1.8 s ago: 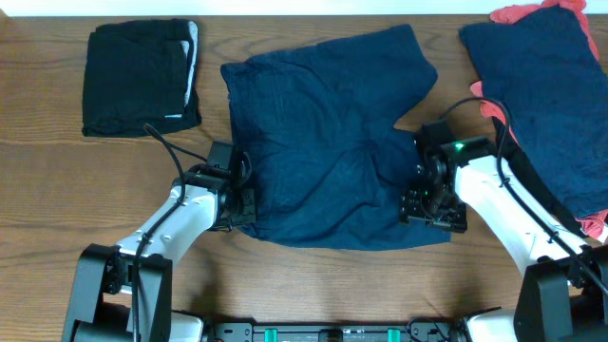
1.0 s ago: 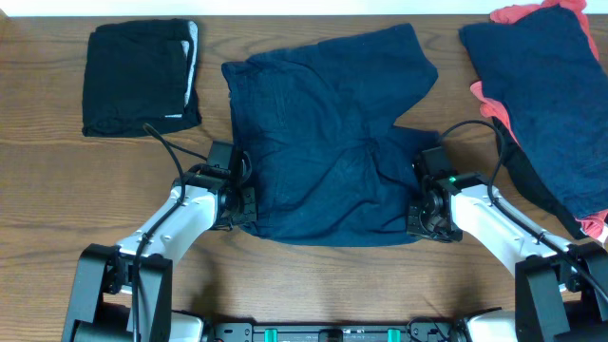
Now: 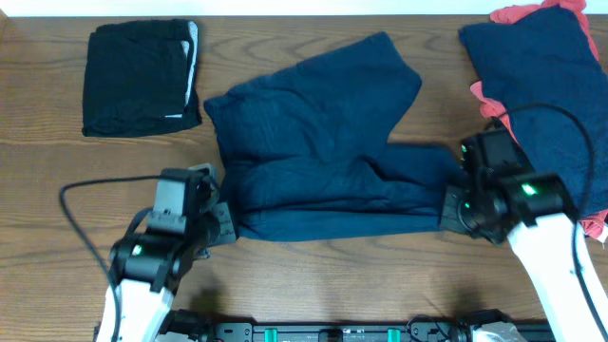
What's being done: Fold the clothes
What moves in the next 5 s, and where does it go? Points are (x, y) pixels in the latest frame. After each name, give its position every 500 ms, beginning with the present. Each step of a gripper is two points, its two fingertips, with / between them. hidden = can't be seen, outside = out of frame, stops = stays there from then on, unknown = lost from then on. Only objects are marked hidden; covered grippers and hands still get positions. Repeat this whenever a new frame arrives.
navy blue shorts: (317, 150) (328, 155) (322, 150) (314, 141) (312, 135) (311, 129) (309, 127) (307, 127) (305, 122) stops
robot's left gripper: (227, 214)/(228, 214) (221, 222)/(222, 222) (208, 187)/(209, 187) (208, 140)/(209, 139) (183, 120)/(219, 102) (176, 140)/(218, 121) (201, 145)/(245, 136) (211, 157)/(251, 150) (212, 156)/(252, 150) (209, 158)/(252, 151) (198, 163)/(242, 155)
robot's right gripper: (455, 218)/(455, 218) (478, 206)/(478, 206) (435, 106)/(435, 106) (411, 73)/(411, 73) (389, 61)/(407, 60) (372, 78)/(412, 72) (338, 100)/(346, 95) (321, 102)/(322, 101) (317, 57)/(318, 57) (328, 74)/(335, 71) (337, 94)/(368, 87)

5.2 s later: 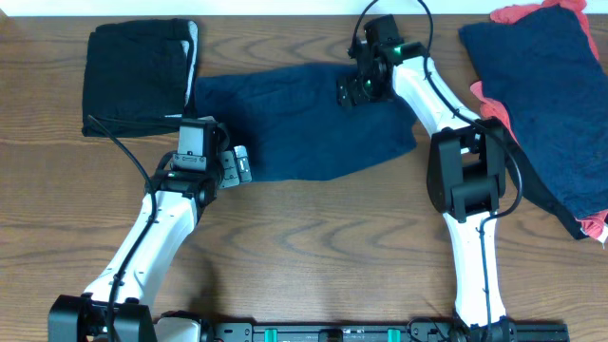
navy blue shorts: (306, 122) (312, 123) (319, 125) (324, 126) (324, 126) (324, 127) (320, 128) (309, 128) (312, 125) (343, 128) (356, 128)
robot's left gripper: (197, 169)/(242, 161) (203, 163)/(247, 157) (199, 118)/(240, 116) (213, 125)/(246, 123) (215, 121)/(247, 121) (229, 126)/(250, 128) (234, 137)/(235, 137) (219, 129)/(220, 129) (247, 110)/(249, 110) (324, 100)/(325, 101) (370, 111)/(371, 112)
robot's right gripper: (342, 102)/(377, 94) (362, 118)/(400, 112) (369, 100)/(411, 93) (370, 101)/(412, 94) (369, 100)/(411, 93) (377, 95)/(416, 93) (391, 89)/(391, 89) (391, 121)/(391, 121) (387, 125)/(387, 125) (378, 127)/(378, 127) (377, 127)/(377, 127)

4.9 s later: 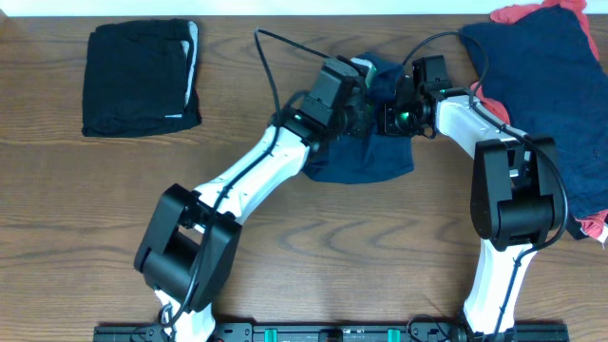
navy blue shorts: (356, 127) (359, 129) (365, 130) (361, 131) (358, 130) (356, 129) (363, 130) (396, 132) (405, 145) (374, 142) (342, 136)
robot's left gripper: (369, 108)/(370, 108) (367, 111)/(368, 112) (357, 101)/(396, 114) (347, 93)/(389, 106) (329, 74)/(375, 88) (224, 86)/(269, 80) (215, 89)/(260, 83) stops
robot's right gripper: (378, 127)/(378, 127) (398, 111)/(398, 111) (460, 59)/(460, 59) (456, 71)/(457, 71) (439, 76)/(442, 77) (354, 105)/(376, 107) (342, 96)/(356, 97) (381, 96)/(381, 96) (405, 125)/(405, 125) (336, 107)/(336, 107) (325, 101)/(345, 101)

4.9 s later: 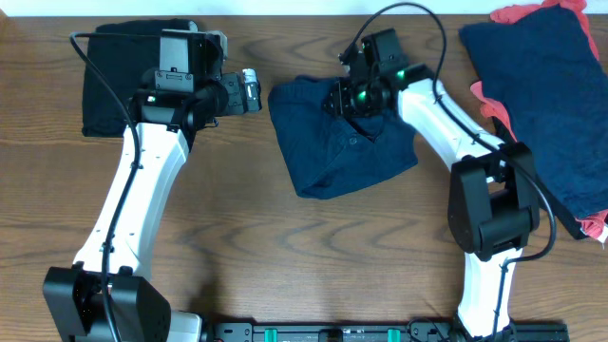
navy blue shorts: (342, 136) (344, 134) (345, 133) (345, 133) (333, 154) (303, 150) (305, 151) (309, 153) (319, 160) (330, 168) (329, 167)
robot's left gripper: (213, 90)/(259, 86) (258, 89)/(304, 92) (319, 89)/(358, 97) (327, 111)/(358, 117) (317, 148)/(318, 148) (291, 131)/(292, 132) (291, 129)/(292, 129) (293, 116)/(293, 116) (350, 135)/(351, 135) (366, 154)/(367, 154) (358, 151)/(375, 160)
robot's right gripper: (323, 106)/(338, 106) (387, 94)/(406, 96) (394, 121)/(412, 124) (391, 122)/(409, 125) (389, 121)/(399, 123) (381, 125)/(381, 125) (358, 132)/(358, 132) (352, 141)/(352, 141) (350, 141)/(350, 141) (350, 140)/(350, 140) (368, 112)/(377, 115)

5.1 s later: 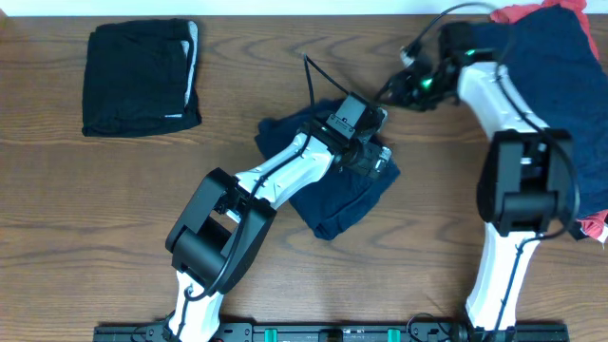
navy blue shorts: (329, 166) (325, 163) (325, 163) (325, 164) (324, 164) (309, 140) (294, 129) stops
robot's left gripper: (352, 146)/(385, 164) (311, 113)/(352, 122) (290, 124)/(332, 140) (303, 157)/(336, 183) (282, 162)/(315, 186) (249, 113)/(285, 135) (264, 89)/(301, 110) (314, 99)/(353, 117) (315, 108)/(354, 120) (320, 109)/(353, 119) (317, 112)/(346, 117)
robot's right gripper: (376, 98)/(389, 102) (383, 95)/(401, 98) (384, 95)/(403, 98) (386, 96)/(406, 99) (387, 95)/(407, 98) (388, 96)/(409, 98) (388, 94)/(410, 96) (425, 77)/(452, 84) (435, 76)/(464, 84) stops

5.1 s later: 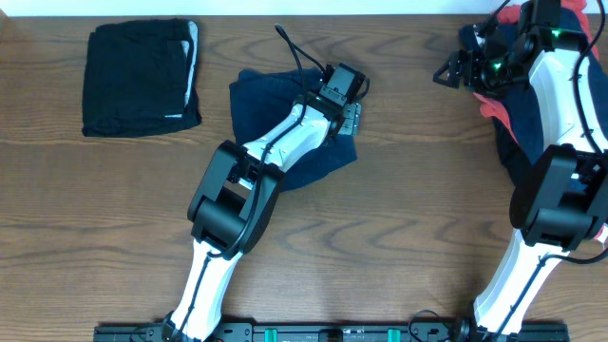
navy blue shorts: (293, 127) (290, 132) (287, 135) (272, 135) (250, 124) (239, 102) hidden (80, 29) (89, 41) (119, 54) (134, 59)
robot's left gripper: (317, 112)/(348, 117) (316, 124)/(349, 134) (321, 130)/(325, 131) (306, 138)/(306, 139) (258, 94)/(259, 94) (212, 59)/(214, 59) outside outside outside (98, 6)/(99, 6) (152, 35)/(190, 55)

